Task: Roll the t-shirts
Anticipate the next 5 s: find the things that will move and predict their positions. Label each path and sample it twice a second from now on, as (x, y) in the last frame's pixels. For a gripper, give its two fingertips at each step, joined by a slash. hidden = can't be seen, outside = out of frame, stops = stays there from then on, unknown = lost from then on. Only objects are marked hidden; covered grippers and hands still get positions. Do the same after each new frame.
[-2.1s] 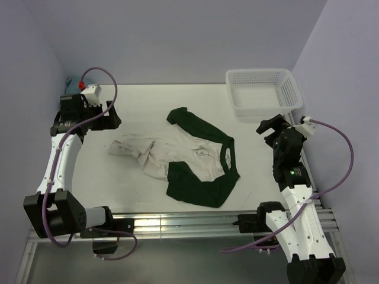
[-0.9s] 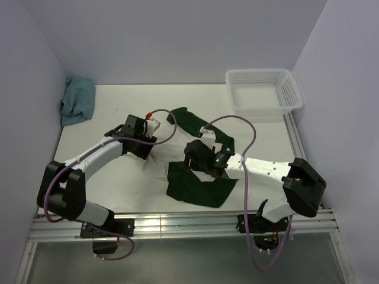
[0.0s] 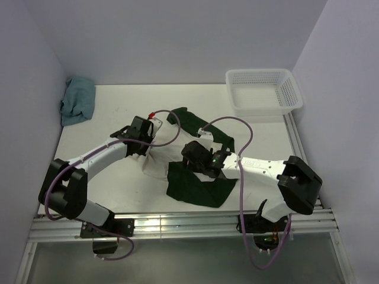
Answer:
white t-shirt with green sleeves: (186, 158) (185, 158) (185, 157) (184, 157) (184, 157) (184, 157) (184, 157) (183, 156) (178, 148) (178, 133) (177, 117)
robot's left gripper: (142, 149)/(142, 149) (137, 144)/(137, 144) (133, 146)/(133, 146) (129, 147)/(129, 147) (130, 148)/(130, 148) (129, 148)/(129, 148) (130, 149)/(130, 149) (130, 148)/(130, 148) (118, 123)/(118, 123) (90, 104)/(90, 104) (73, 74)/(73, 74)
robot's right gripper: (184, 164)/(198, 165) (173, 164)/(186, 164) (185, 175)/(199, 176) (215, 185)/(228, 193) (228, 182)/(235, 190) (214, 180)/(225, 188) (228, 185)/(237, 193) (228, 184)/(228, 184) (237, 132)/(237, 132) (256, 111)/(256, 111) (267, 75)/(267, 75)

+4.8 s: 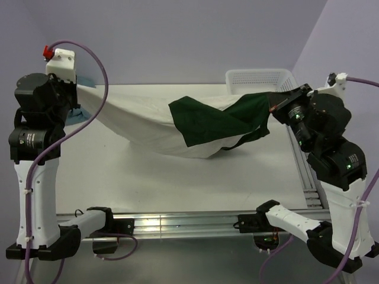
white t-shirt with green sleeves: (178, 122) (175, 107) (155, 53) (168, 93) (170, 135) stops
robot's left gripper: (71, 85)/(71, 85) (84, 49)/(84, 49) (49, 27)/(49, 27) (82, 103)/(82, 103) (97, 160)/(97, 160) (97, 156)/(97, 156) (97, 157)/(97, 157) (97, 157)/(97, 157) (95, 157)/(95, 157) (92, 163)/(92, 163) (92, 172)/(92, 172)
robot's right gripper: (268, 92)/(268, 92) (225, 34)/(225, 34) (225, 15)/(225, 15) (221, 94)/(221, 94) (224, 154)/(224, 154) (225, 142)/(234, 150) (214, 171)/(224, 176) (199, 188)/(204, 190) (210, 178)/(210, 178) (227, 174)/(227, 174) (224, 164)/(224, 164)

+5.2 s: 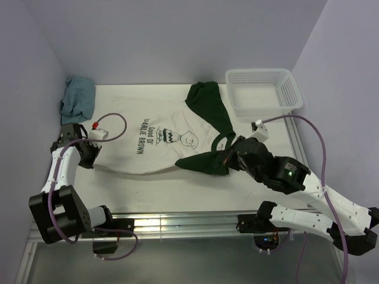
white t-shirt with green sleeves: (166, 134) (168, 130) (167, 128) stops
robot's left gripper: (92, 166)/(92, 166) (97, 145)/(97, 145) (105, 132)/(105, 132) (105, 131)/(105, 131) (105, 129)/(105, 129) (106, 129)/(106, 129) (105, 131)/(105, 131) (104, 130)/(106, 131) (97, 123)/(110, 124) (93, 116)/(107, 117) (94, 120)/(108, 122)
robot's right gripper: (221, 153)/(221, 153) (220, 129)/(220, 129) (218, 117)/(218, 117) (217, 112)/(217, 112) (215, 109)/(215, 109) (219, 116)/(219, 116) (228, 119)/(228, 119) (227, 118)/(231, 120) (222, 116)/(232, 120) (209, 134)/(215, 137) (208, 135)/(213, 137)

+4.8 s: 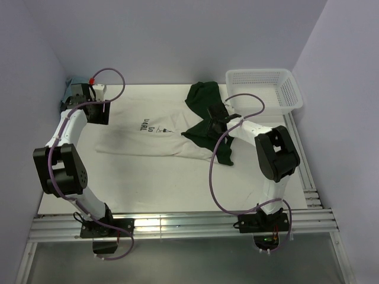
robot's left gripper: (94, 120)/(108, 121) (94, 120)/(108, 122) (95, 121)/(108, 123) (97, 121)/(110, 123) (98, 123)/(111, 125) (98, 123)/(111, 125) (99, 124)/(112, 126) (100, 124)/(112, 127) (101, 125)/(114, 128) (101, 125)/(114, 128) (91, 132)/(107, 135)
robot's right gripper: (208, 135)/(215, 138) (210, 135)/(210, 135) (202, 112)/(202, 112) (208, 137)/(214, 140) (207, 135)/(212, 138) (209, 135)/(210, 135) (207, 123)/(207, 123) (200, 109)/(200, 109) (194, 107)/(194, 107) (186, 106)/(192, 106) (204, 104)/(214, 108)

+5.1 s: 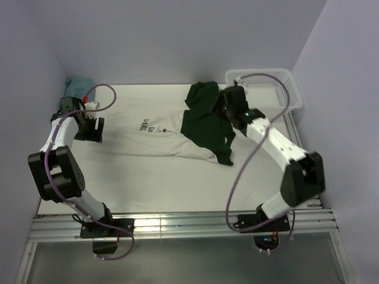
white t-shirt with green sleeves: (166, 126) (166, 126) (166, 126) (166, 126) (166, 126) (167, 129) (167, 133) (167, 139) (167, 144) stops
robot's left gripper: (87, 139)/(103, 141) (92, 151)/(105, 148) (98, 150)/(104, 147) (101, 148)/(101, 148) (100, 148)/(100, 148) (98, 148)/(98, 148) (95, 149)/(95, 149) (94, 163)/(94, 163) (94, 170)/(94, 170) (83, 162)/(95, 163) (85, 118)/(96, 119)
robot's right gripper: (211, 109)/(221, 114) (221, 153)/(230, 159) (219, 155)/(227, 162) (216, 157)/(225, 166) (219, 162)/(227, 171) (227, 164)/(227, 164) (236, 163)/(236, 163) (238, 176)/(238, 176) (237, 185)/(237, 185) (234, 178)/(244, 187) (227, 117)/(237, 123)

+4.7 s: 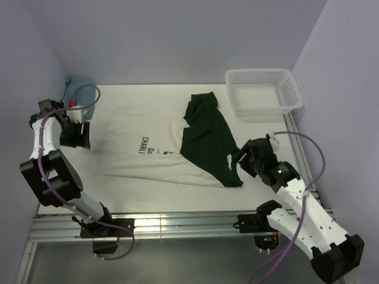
robot's left gripper: (77, 146)/(90, 147) (95, 111)/(106, 112) (101, 109)/(112, 109) (114, 112)/(123, 112) (117, 112)/(119, 112) (119, 112)/(119, 112) (118, 112)/(118, 112) (113, 110)/(113, 110) (105, 123)/(105, 123) (104, 135)/(104, 135) (102, 142)/(102, 142)
robot's right gripper: (233, 158)/(243, 166) (217, 97)/(226, 101) (212, 99)/(222, 102) (213, 101)/(222, 104) (212, 104)/(222, 106) (216, 106)/(217, 106) (220, 107)/(220, 107) (225, 104)/(225, 104) (228, 121)/(228, 121) (232, 139)/(232, 139) (231, 145)/(231, 145)

